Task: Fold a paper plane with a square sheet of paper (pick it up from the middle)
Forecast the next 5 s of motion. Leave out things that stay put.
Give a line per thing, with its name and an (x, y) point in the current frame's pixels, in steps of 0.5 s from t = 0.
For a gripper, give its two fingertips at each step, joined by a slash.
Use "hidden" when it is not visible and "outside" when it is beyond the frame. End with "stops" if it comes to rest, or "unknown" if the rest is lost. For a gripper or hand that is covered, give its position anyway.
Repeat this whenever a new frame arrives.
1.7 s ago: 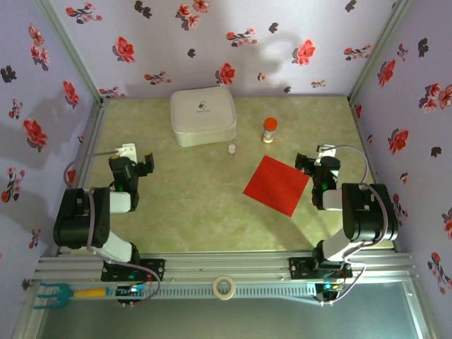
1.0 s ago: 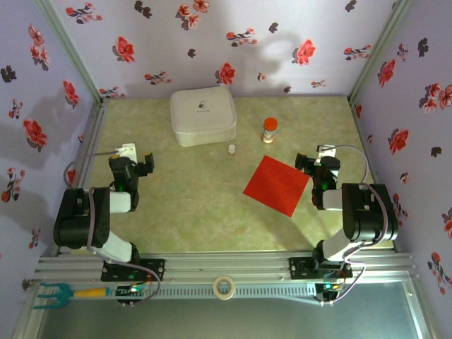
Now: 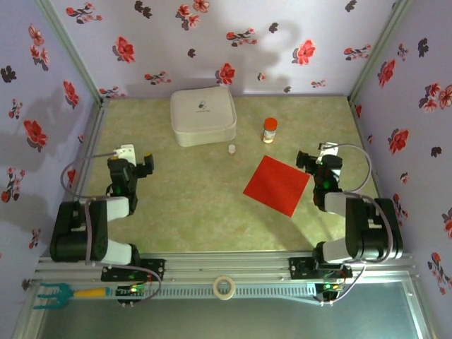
red square paper sheet: (276, 185) (275, 186) (274, 186) (268, 189) (247, 201) (238, 200) stops
robot's left gripper: (120, 157)/(146, 154) (118, 153)/(140, 141) (144, 175)/(158, 159) (148, 178)/(160, 163) (150, 183)/(162, 167) (170, 189)/(181, 176) (202, 180)/(217, 174) (231, 188)/(248, 186) (225, 195)/(245, 197) stops
robot's right gripper: (305, 152)/(329, 156) (305, 145)/(322, 159) (276, 176)/(288, 187) (262, 185)/(273, 192) (242, 199)/(255, 202) (233, 198)/(245, 201) (256, 183)/(269, 188) (274, 187)/(287, 196) (274, 191)/(287, 200) (270, 189)/(285, 200) (268, 188)/(286, 201)

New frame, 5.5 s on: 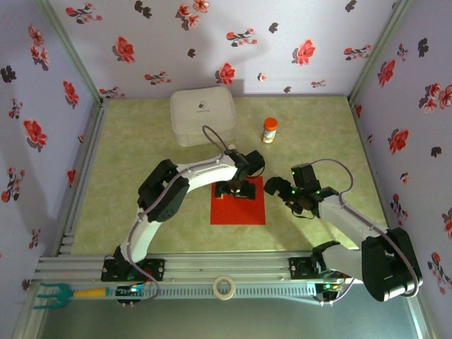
red square paper sheet: (238, 200) (238, 200) (238, 200) (236, 199) (236, 199) (235, 199) (236, 196) (240, 190) (249, 183) (249, 188) (249, 194)
robot's left gripper: (224, 197)/(247, 198) (226, 196)/(250, 197) (227, 197)/(248, 198) (227, 197)/(245, 198) (227, 197)/(243, 198) (229, 197)/(241, 197) (232, 195)/(242, 195) (231, 183)/(241, 181) (241, 182)/(248, 178) (244, 192)/(248, 188) (238, 194)/(247, 188)
robot's right gripper: (268, 188)/(286, 201) (268, 188)/(286, 201) (269, 191)/(288, 201) (274, 196)/(295, 205) (278, 197)/(300, 207) (278, 196)/(300, 206) (283, 194)/(306, 204) (273, 177)/(293, 188) (264, 174)/(281, 186) (260, 174)/(276, 187) (259, 177)/(274, 190)

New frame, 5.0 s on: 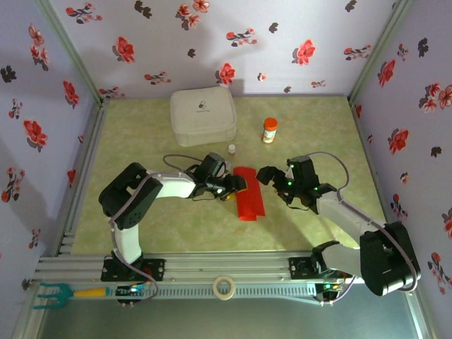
robot's left gripper: (238, 194)/(246, 188) (229, 194)/(239, 190) stops
robot's right gripper: (259, 177)/(274, 190) (258, 178)/(274, 191) (258, 178)/(274, 191) (258, 178)/(274, 192) (258, 179)/(274, 193) (258, 181)/(274, 194) (258, 181)/(274, 194) (258, 181)/(274, 194) (259, 183)/(272, 194) (255, 193)/(255, 193) (252, 195)/(252, 195)

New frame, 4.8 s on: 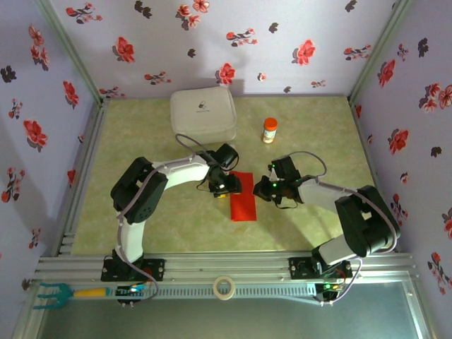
robot's left gripper: (227, 196)/(238, 193) (227, 196)/(238, 193) (227, 196)/(238, 194) (226, 193)/(239, 191) (238, 179)/(239, 179) (238, 187)/(238, 187) (234, 190)/(235, 190) (234, 182)/(234, 182) (232, 183)/(232, 183) (229, 178)/(229, 178) (226, 177)/(227, 176)

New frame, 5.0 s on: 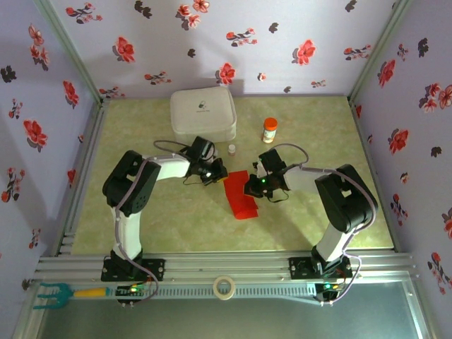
robot's left gripper: (226, 177)/(227, 176) (226, 174)/(226, 174) (221, 169)/(221, 168) (229, 170)/(229, 170) (234, 191)/(235, 191) (231, 193)/(231, 193) (235, 192)/(235, 191) (233, 199)/(233, 199) (236, 199)/(237, 199) (234, 204)/(234, 204) (235, 203)/(236, 202)

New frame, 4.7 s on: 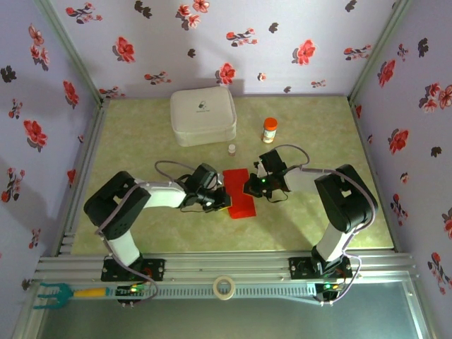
robot's left gripper: (231, 205)/(232, 205) (236, 207)/(237, 207) (235, 214)/(237, 213) (233, 221)/(235, 221) (233, 197)/(234, 197) (236, 179)/(237, 178) stops
robot's right gripper: (245, 192)/(245, 192) (245, 192)/(245, 193) (245, 192)/(246, 193) (245, 192)/(246, 193) (247, 194)/(247, 194) (251, 193)/(254, 194) (256, 207)/(262, 211) (252, 209)/(259, 214) (253, 209)/(260, 215) (250, 208)/(256, 213) (248, 199)/(254, 205)

